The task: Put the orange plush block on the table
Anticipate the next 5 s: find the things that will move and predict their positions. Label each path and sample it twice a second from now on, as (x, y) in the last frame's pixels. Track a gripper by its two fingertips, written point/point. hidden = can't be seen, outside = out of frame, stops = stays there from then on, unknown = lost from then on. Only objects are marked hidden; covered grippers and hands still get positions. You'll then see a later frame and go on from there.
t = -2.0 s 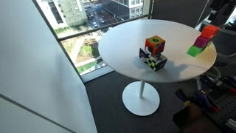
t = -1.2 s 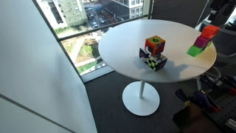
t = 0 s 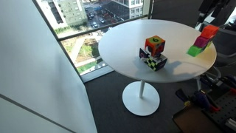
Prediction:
gripper: (214, 18)/(200, 23) (203, 18)/(190, 23) (192, 19)/(179, 24) (185, 22)/(172, 26) (184, 22)/(171, 26) (184, 24)/(171, 29) (178, 27)/(166, 32) (174, 31)/(162, 36) (171, 33)/(159, 39) (166, 35)/(154, 40) (164, 36)/(152, 41)

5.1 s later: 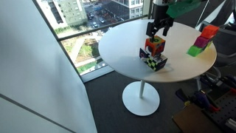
orange plush block: (155, 46) (155, 46) (155, 46) (155, 46) (155, 46) (155, 46) (155, 46) (155, 46) (155, 46) (158, 42) (163, 40)
gripper: (164, 36)/(152, 42) (164, 37)/(152, 43) (164, 37)/(151, 43) (162, 35)/(150, 41) (162, 35)/(150, 41) (162, 35)/(150, 41) (162, 36)/(150, 42) (162, 38)/(150, 44) (160, 41)/(152, 45) (161, 39)/(156, 41) (167, 32)/(163, 34)

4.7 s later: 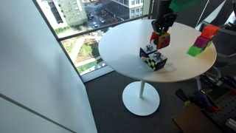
orange plush block: (160, 40) (165, 40) (170, 41) (171, 44) (173, 46) (174, 52) (174, 54) stops
gripper: (164, 35)/(160, 37) (170, 32)/(165, 34) (174, 36)/(170, 38) (175, 40)/(171, 42) (177, 42)/(174, 44) (181, 40)/(173, 45) (182, 39)/(172, 44) (184, 35)/(173, 40) (190, 28)/(178, 33) (199, 20)/(187, 25) (207, 12)/(194, 18)

